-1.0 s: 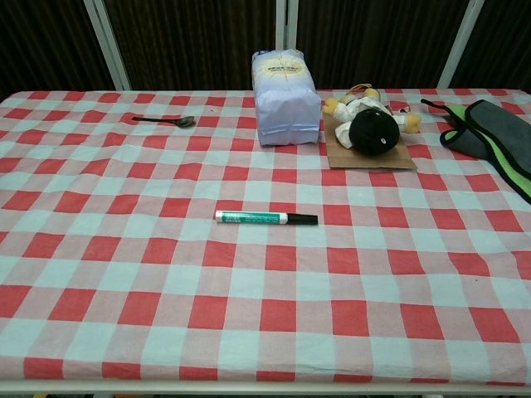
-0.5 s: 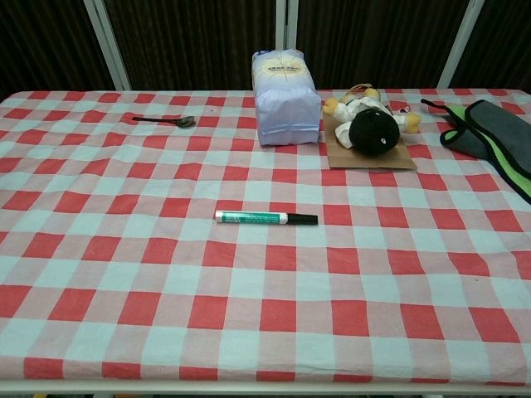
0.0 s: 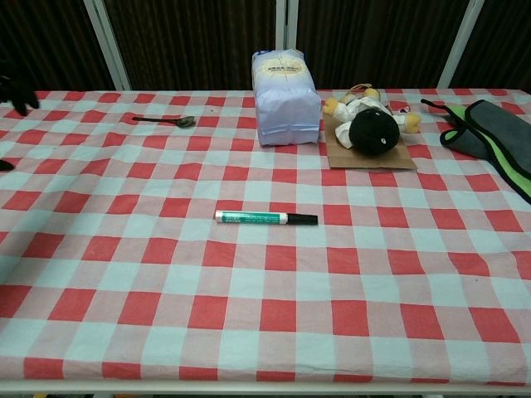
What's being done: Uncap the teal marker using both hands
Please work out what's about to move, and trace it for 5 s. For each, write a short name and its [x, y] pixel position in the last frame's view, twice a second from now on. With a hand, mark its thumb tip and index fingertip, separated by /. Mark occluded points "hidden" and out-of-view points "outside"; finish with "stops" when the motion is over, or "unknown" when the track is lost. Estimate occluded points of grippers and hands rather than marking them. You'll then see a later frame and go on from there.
teal marker: [257, 217] [257, 217] [257, 217] [257, 217] [257, 217] [256, 219] [257, 218] [272, 190] [299, 179] [318, 172] [318, 170]
black marker cap: [302, 219] [302, 219] [302, 219] [302, 219] [302, 219] [302, 218] [303, 215] [318, 183] [348, 173] [368, 167] [368, 165]
left robot hand: [12, 167]/[37, 106] [167, 211]/[187, 170] [220, 217]/[228, 184] [234, 227]/[238, 198] [236, 230]/[238, 206] [237, 231]/[236, 212] [238, 231]/[236, 212] [251, 204]/[248, 186] [277, 195]/[274, 175] [295, 187]/[292, 167] [295, 184]/[291, 165]
right robot hand: outside outside outside outside outside outside outside outside [477, 153]/[450, 104] [415, 167]/[393, 135] [374, 178]/[353, 150]

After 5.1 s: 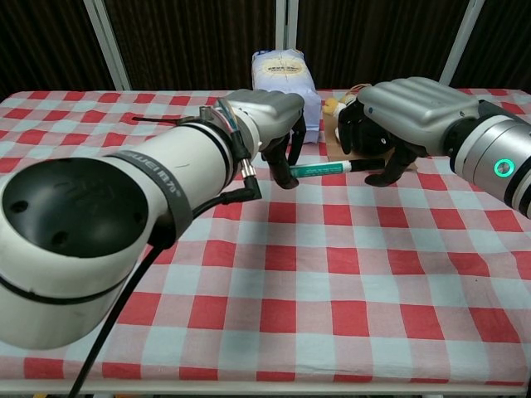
teal marker: [317, 170] [315, 169] [314, 170] [316, 169] [315, 172] [315, 169] [294, 168] [260, 182] [246, 197] [244, 208] [243, 210]
black marker cap: [368, 165] [366, 165] [365, 166] [368, 166] [367, 169] [372, 166] [356, 172] [332, 184] stops
left robot hand: [294, 184]/[290, 164] [293, 183]/[290, 163] [291, 184]/[288, 164] [294, 184]/[290, 164] [294, 186]/[290, 166] [293, 183]/[288, 163] [273, 183]/[268, 163] [240, 195]/[237, 176] [184, 180]/[184, 156] [109, 145]/[112, 110] outside
right robot hand: [368, 180]/[347, 152] [364, 182]/[348, 158] [363, 181]/[348, 156] [358, 182]/[345, 158] [358, 181]/[353, 164] [363, 177]/[362, 166] [379, 169]/[384, 163] [427, 176]/[425, 149] outside outside outside

